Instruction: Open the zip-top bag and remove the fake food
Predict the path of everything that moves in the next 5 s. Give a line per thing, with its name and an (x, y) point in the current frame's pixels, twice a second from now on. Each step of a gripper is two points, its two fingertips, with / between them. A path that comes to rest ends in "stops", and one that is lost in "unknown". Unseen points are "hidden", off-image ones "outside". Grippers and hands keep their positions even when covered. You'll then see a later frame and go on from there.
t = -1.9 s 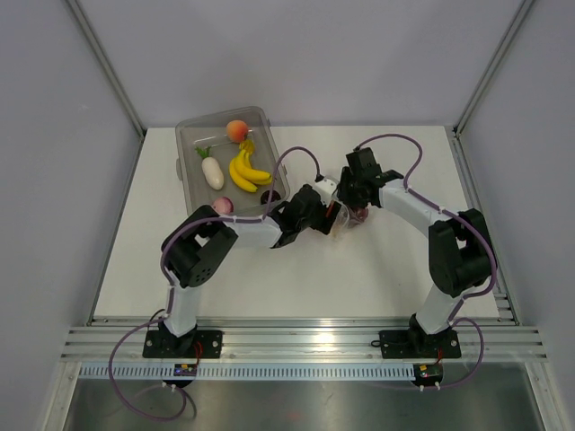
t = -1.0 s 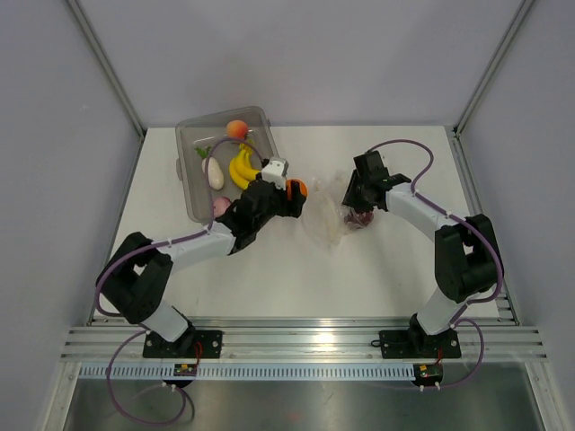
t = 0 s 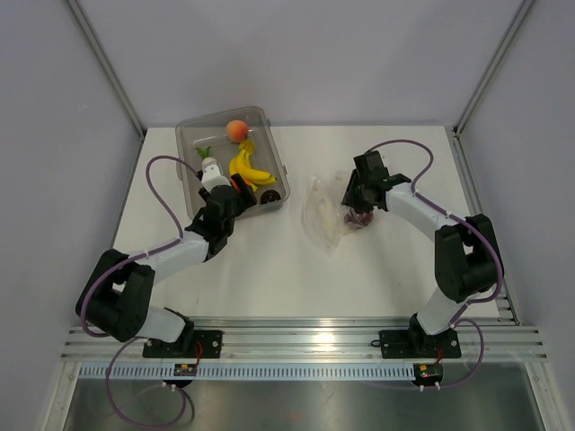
clear zip-top bag: (333, 211) (333, 211) (333, 211) (334, 211) (335, 211) (340, 211) (345, 212) (346, 213) (343, 213) (340, 213) (338, 213)
fake orange: (241, 186) (246, 194) (249, 199) stops
dark red fake apple: (359, 216) (359, 216) (359, 216) (360, 216) (362, 216) (363, 216) (365, 215) (366, 214) (360, 220) (354, 224) (349, 224)
robot's left gripper: (229, 196)/(249, 187) (224, 200)/(249, 188) (214, 201)/(237, 185) (245, 198)/(267, 192) (284, 194)/(308, 201) (291, 205)/(314, 213) (316, 216)/(335, 230) (322, 220)/(340, 235) (323, 220)/(343, 238) (326, 216)/(347, 235) (330, 217)/(351, 238)
robot's right gripper: (344, 204)/(353, 207) (343, 204)/(353, 207) (344, 204)/(353, 208) (344, 204)/(354, 208) (349, 201)/(361, 206) (359, 195)/(375, 203) (369, 195)/(384, 206) (369, 204)/(383, 213) (366, 207)/(378, 214) (365, 210)/(369, 213) (356, 213)/(356, 213)

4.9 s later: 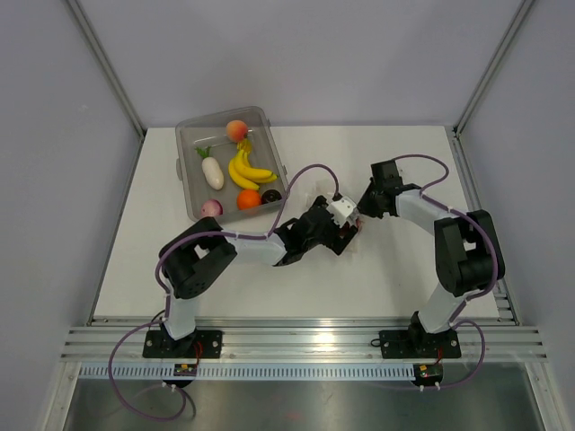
dark red fake apple: (350, 225) (345, 221) (340, 216) (335, 212) (295, 194) (253, 187) (226, 191) stops
robot's left gripper: (329, 216)/(350, 237) (333, 216)/(352, 238) (333, 218)/(349, 236) (320, 206)/(340, 221) (284, 192)/(308, 200) (233, 193)/(257, 187) (218, 200)/(240, 189) (216, 201)/(238, 189) stops
robot's right gripper: (359, 210)/(359, 210) (352, 213)/(352, 213) (356, 214)/(356, 214) (368, 209)/(368, 209) stops

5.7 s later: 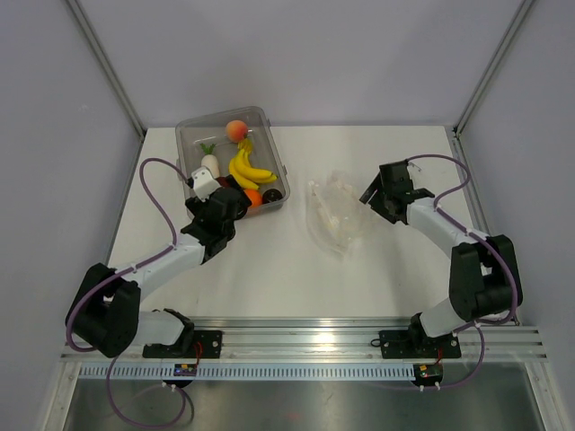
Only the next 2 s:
robot's right gripper: (365, 201)/(382, 213) (367, 193)/(390, 210) (375, 191)/(398, 206) (394, 193)/(414, 206) (401, 192)/(421, 206)

